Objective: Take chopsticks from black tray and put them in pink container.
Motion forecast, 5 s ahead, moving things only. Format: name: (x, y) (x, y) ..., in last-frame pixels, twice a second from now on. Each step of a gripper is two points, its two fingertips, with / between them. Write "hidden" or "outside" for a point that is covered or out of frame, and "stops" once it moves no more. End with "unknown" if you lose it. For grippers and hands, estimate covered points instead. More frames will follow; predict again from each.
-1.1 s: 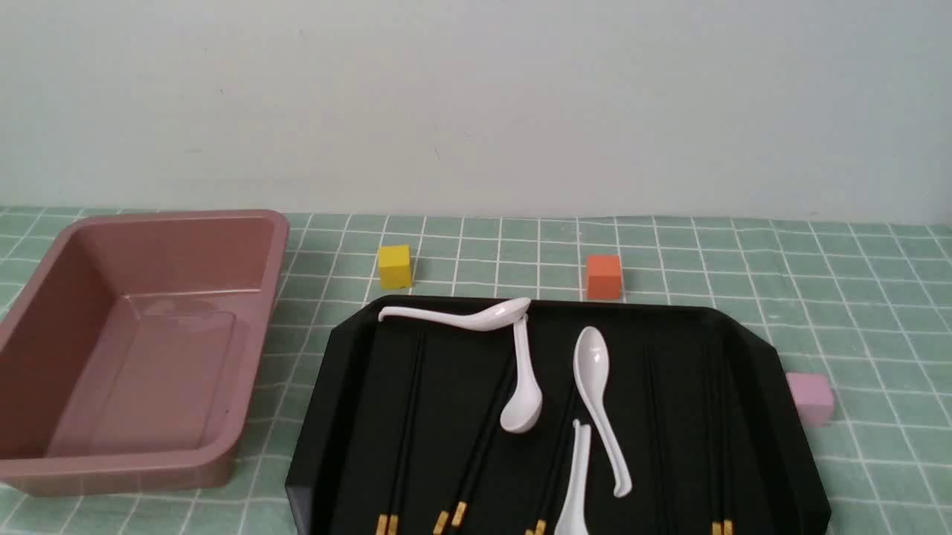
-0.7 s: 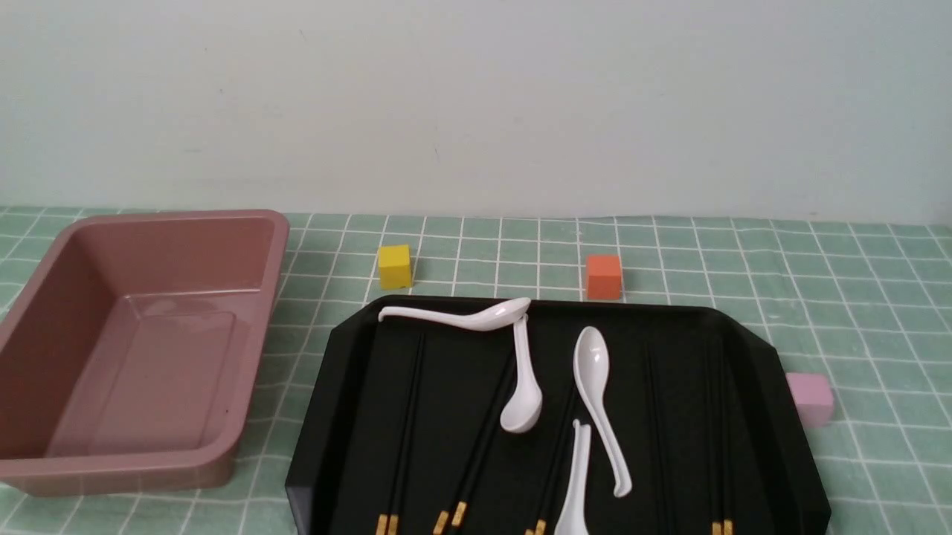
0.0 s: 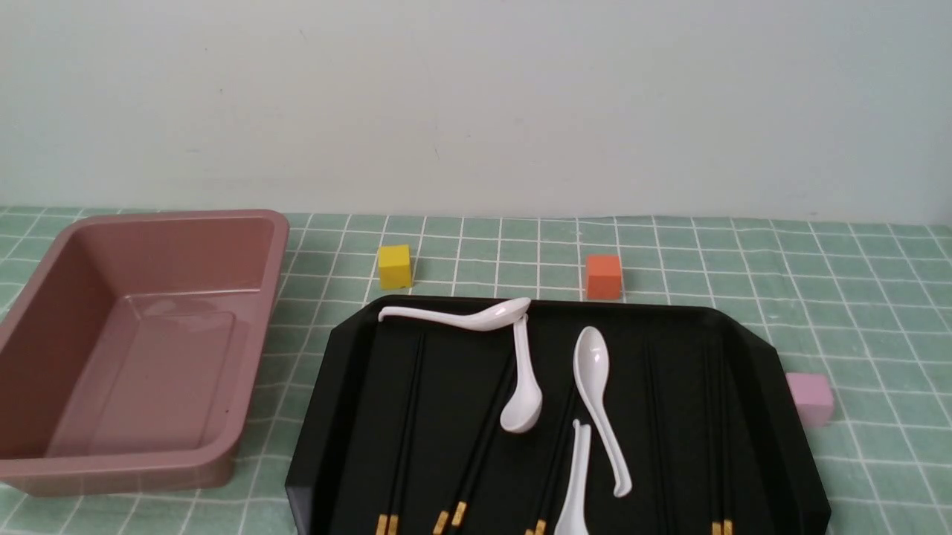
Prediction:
pair of black chopsticks with gold ends: (403, 434) (403, 434) (403, 434) (403, 434) (403, 434) (403, 434) (403, 434) (403, 434) (401, 432) (353, 406) (71, 297)
robot's left gripper: outside outside outside (78, 533)/(48, 502) (6, 253)/(6, 253) (257, 531)/(257, 531) (359, 526)/(375, 525) (382, 474)/(424, 477) (387, 508)/(421, 510) (372, 463)/(390, 463) (47, 349)/(68, 343)

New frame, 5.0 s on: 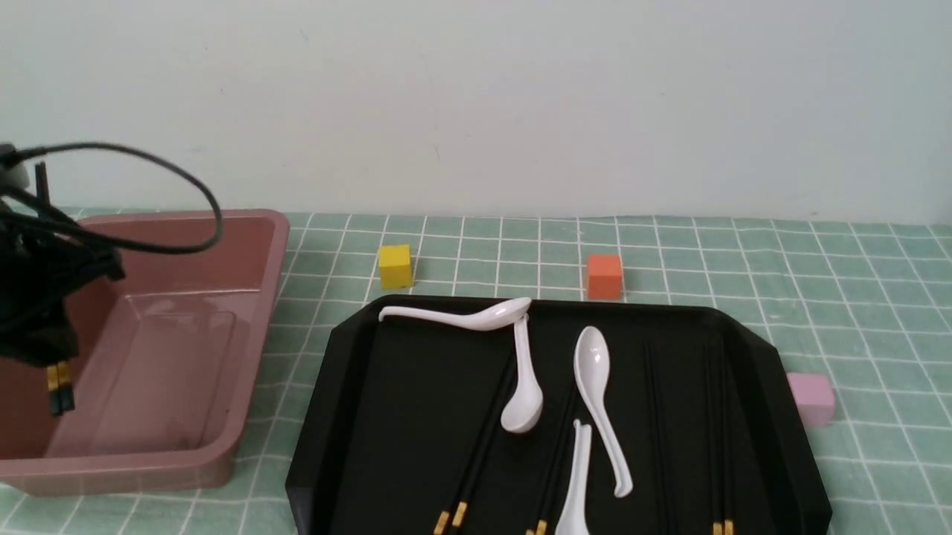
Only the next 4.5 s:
pair of black chopsticks with gold ends: (52, 290) (85, 319) (118, 348) (150, 377) stops
robot's left gripper: (50, 354)/(70, 348) (93, 401)/(126, 394) (56, 442)/(56, 442) (76, 514)/(76, 514) outside outside outside stops

